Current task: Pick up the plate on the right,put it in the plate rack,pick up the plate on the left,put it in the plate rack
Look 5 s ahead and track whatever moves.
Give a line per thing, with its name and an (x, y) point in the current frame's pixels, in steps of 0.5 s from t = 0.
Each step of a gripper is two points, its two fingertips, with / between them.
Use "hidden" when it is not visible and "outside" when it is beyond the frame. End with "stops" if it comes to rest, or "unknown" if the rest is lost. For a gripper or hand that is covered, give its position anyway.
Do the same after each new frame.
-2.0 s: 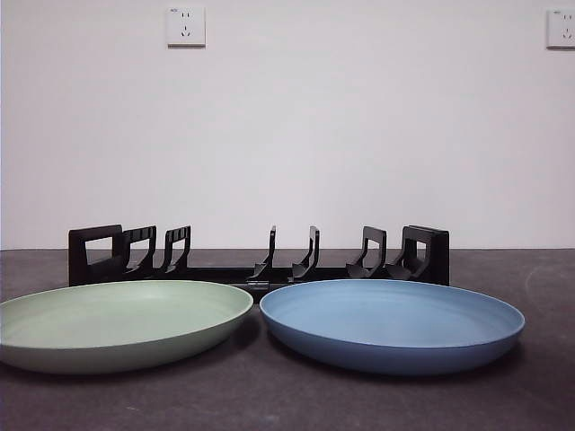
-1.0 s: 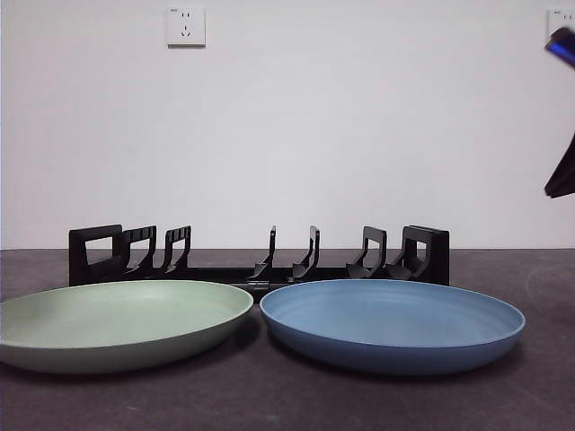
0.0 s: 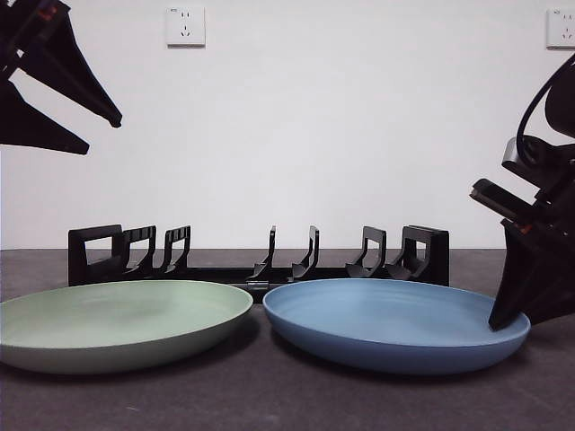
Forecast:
blue plate: (396, 325) (407, 264) (382, 245) (388, 216) (396, 137) (287, 88) (184, 98) (161, 160) (162, 199) stops
left gripper: (119, 123)/(87, 149) (207, 102)/(192, 123) (284, 179)/(277, 207) (316, 195)/(320, 242) (384, 109)/(389, 135) (301, 37)/(309, 47) (191, 33)/(201, 37) (168, 99)/(177, 102) (180, 143)/(172, 151) (168, 62)/(149, 77) outside
right gripper: (492, 327)/(503, 334) (503, 264)/(513, 271) (483, 234)/(493, 245) (480, 203)/(492, 216) (477, 121)/(494, 140) (497, 55)/(525, 72) (511, 33)/(545, 48) (511, 33)/(545, 48) (487, 40)/(519, 59) (385, 99)/(412, 126) (275, 217)/(304, 240)

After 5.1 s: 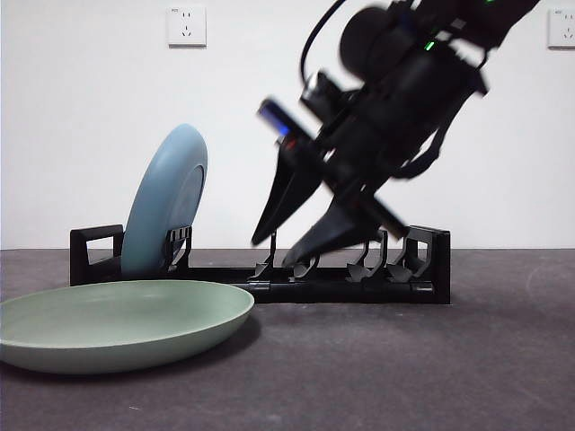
green plate: (117, 326) (118, 324) (167, 243) (260, 160) (289, 154) (313, 152) (345, 100) (317, 108) (307, 172) (303, 207) (306, 207)
left gripper: outside outside outside (300, 95)/(286, 114) (298, 152)/(298, 202) (319, 143)/(322, 164) (372, 56)/(384, 66) (324, 40)/(337, 40) (317, 115)/(328, 116) (323, 142)/(325, 147) (344, 57)/(310, 84)
right gripper: (254, 242)/(284, 264) (236, 312)/(252, 320) (291, 238)/(300, 244) (369, 158)/(378, 165) (393, 141)/(403, 148) (418, 99)/(433, 110) (494, 0)/(518, 6) outside outside outside (552, 6)/(573, 18)

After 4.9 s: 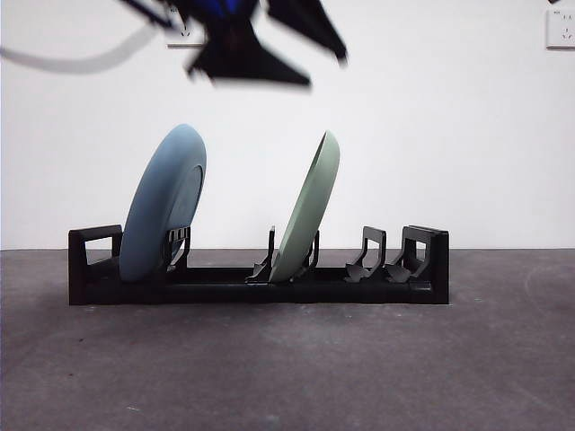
right gripper: (551, 2)/(573, 13) (555, 14)/(573, 29) outside (566, 41)/(573, 56) (565, 41)/(573, 57) (566, 42)/(573, 57) (566, 42)/(573, 57) (566, 42)/(573, 57) (566, 42)/(573, 57) (567, 43)/(573, 58) outside

